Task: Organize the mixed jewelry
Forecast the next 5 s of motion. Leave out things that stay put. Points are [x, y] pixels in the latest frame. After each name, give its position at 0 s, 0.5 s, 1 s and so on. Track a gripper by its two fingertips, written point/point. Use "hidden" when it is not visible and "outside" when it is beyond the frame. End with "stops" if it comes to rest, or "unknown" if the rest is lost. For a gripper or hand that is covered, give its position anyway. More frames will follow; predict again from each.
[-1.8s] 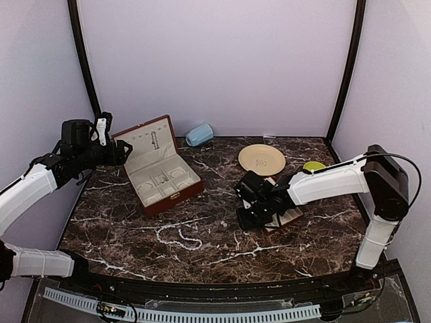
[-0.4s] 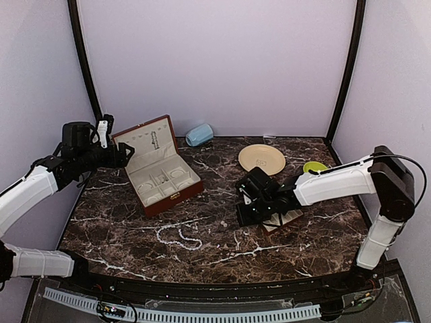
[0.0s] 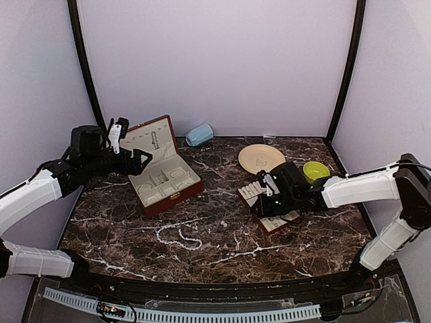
robot's left gripper: [132, 153]/[152, 157] [168, 178]/[182, 181] [207, 189]/[217, 207] [231, 199]/[237, 217] [235, 201]/[240, 216] [235, 205]/[238, 214] [230, 201]/[236, 219] [205, 196]/[215, 204] [208, 200]/[218, 204] [207, 207]/[218, 210] [208, 206]/[219, 209]
robot's right gripper: [252, 210]/[252, 210] [250, 207]/[250, 207] [245, 205]/[245, 205] [239, 206]/[239, 206] [238, 208]/[238, 208] [237, 207]/[237, 207] [237, 205]/[237, 205] [240, 205]/[240, 205] [241, 226]/[241, 226] [240, 226]/[243, 225] [238, 224]/[245, 223]

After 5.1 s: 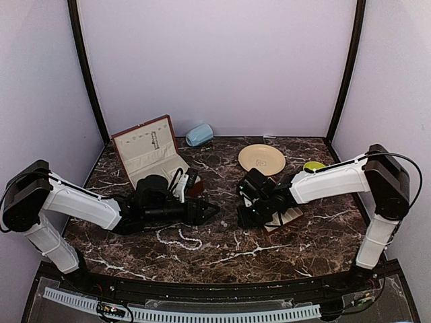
robot's left gripper: [208, 206]/[219, 209] [208, 206]/[219, 209] [208, 207]/[219, 210] [208, 207]/[219, 210] [208, 207]/[219, 210] [216, 206]/[226, 208] [217, 208]/[227, 209] [217, 208]/[227, 209] [217, 208]/[227, 210] stops
robot's right gripper: [239, 224]/[245, 223] [241, 224]/[244, 224] [240, 224]/[242, 223] [240, 224]/[242, 224] [242, 224]/[242, 224] [241, 217]/[241, 217] [248, 221]/[253, 220] [249, 225]/[255, 224] [247, 227]/[253, 225] [250, 228]/[254, 227] [251, 227]/[256, 225]

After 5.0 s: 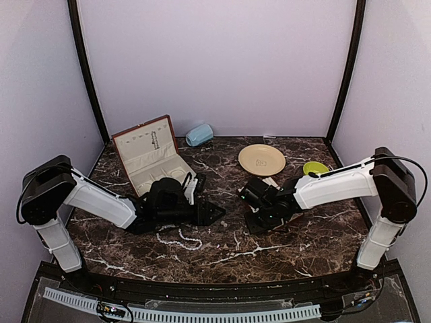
robot's left gripper: [215, 211]/[225, 212] [214, 208]/[224, 209] [212, 207]/[222, 208] [207, 205]/[217, 204] [202, 203]/[212, 202] [200, 204]/[210, 203] [199, 206]/[209, 205] [199, 206]/[209, 205] [207, 207]/[216, 205] [216, 198]/[224, 200] [222, 194]/[224, 197]
robot's right gripper: [251, 227]/[256, 225] [249, 222]/[254, 220] [251, 222]/[255, 221] [255, 229]/[259, 228] [257, 226]/[265, 225] [257, 222]/[264, 221] [256, 220]/[260, 219] [257, 220]/[258, 220] [246, 208]/[246, 208] [231, 185]/[231, 185] [222, 179]/[222, 179]

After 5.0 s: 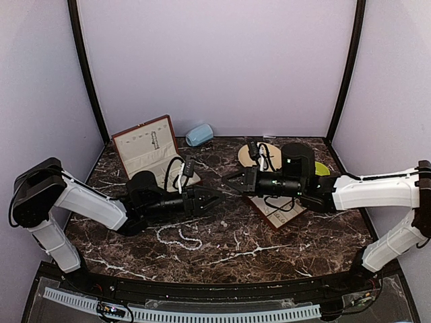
brown jewelry tray with cream lining: [273, 201] [273, 201] [273, 201] [273, 201] [273, 201] [273, 201] [273, 201] [273, 201] [273, 201] [269, 206] [266, 211]
robot's left gripper: [222, 194]/[224, 197] [221, 188]/[223, 191] [221, 187]/[222, 188] [221, 186]/[222, 187] [221, 186]/[222, 187] [220, 189]/[221, 189] [217, 197]/[218, 198] [214, 201]/[215, 201] [213, 201]/[214, 202] [213, 203]/[214, 204] [205, 196]/[206, 196]
robot's right gripper: [223, 180]/[223, 180] [221, 180]/[221, 180] [220, 181]/[220, 181] [219, 181]/[219, 181] [219, 181]/[219, 181] [218, 179]/[223, 182] [255, 170]/[266, 177] [299, 207]/[311, 214] [292, 211]/[301, 216] [291, 213]/[296, 216] [293, 214]/[297, 215]

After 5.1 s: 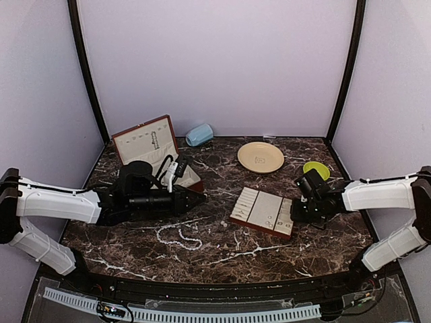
brown jewelry tray with cream lining: [265, 212] [269, 217] [261, 228] [255, 232] stops
robot's left gripper: [204, 197]/[205, 198] [204, 198]/[205, 199] [209, 198]/[210, 199] [229, 208]/[230, 209] [244, 224]/[245, 225] [251, 230]/[252, 231] [256, 230]/[257, 231] [256, 229]/[257, 229] [248, 225]/[249, 225] [241, 221]/[242, 222] [245, 219]/[245, 220]
robot's right gripper: [293, 215]/[296, 215] [299, 213]/[301, 213] [290, 219]/[292, 219] [278, 222]/[285, 221] [278, 213]/[291, 212] [273, 220]/[283, 220] [266, 223]/[274, 224] [264, 219]/[269, 220] [265, 219]/[269, 220] [260, 220]/[265, 222] [253, 222]/[258, 225]

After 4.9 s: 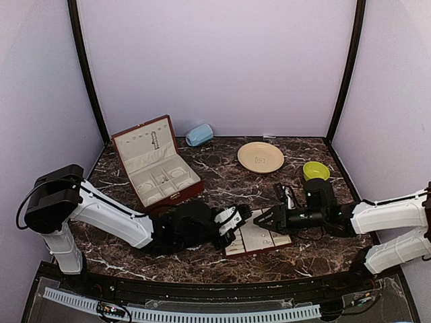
robot's left gripper: [243, 221]/[243, 222] [245, 219]/[246, 220] [244, 223]/[244, 224] [245, 223]/[246, 224] [245, 225]/[246, 226] [244, 224]/[245, 225] [244, 224]/[245, 226] [241, 219]/[244, 229] [233, 222]/[238, 233] [230, 222]/[236, 231] [229, 223]/[236, 232]
robot's right gripper: [254, 221]/[260, 224] [254, 220]/[258, 222] [253, 216]/[257, 219] [247, 222]/[250, 224] [245, 222]/[246, 223] [246, 224]/[247, 225] [246, 224]/[247, 225] [248, 222]/[249, 223] [256, 220]/[257, 220] [264, 226]/[265, 226] [266, 231]/[268, 231]

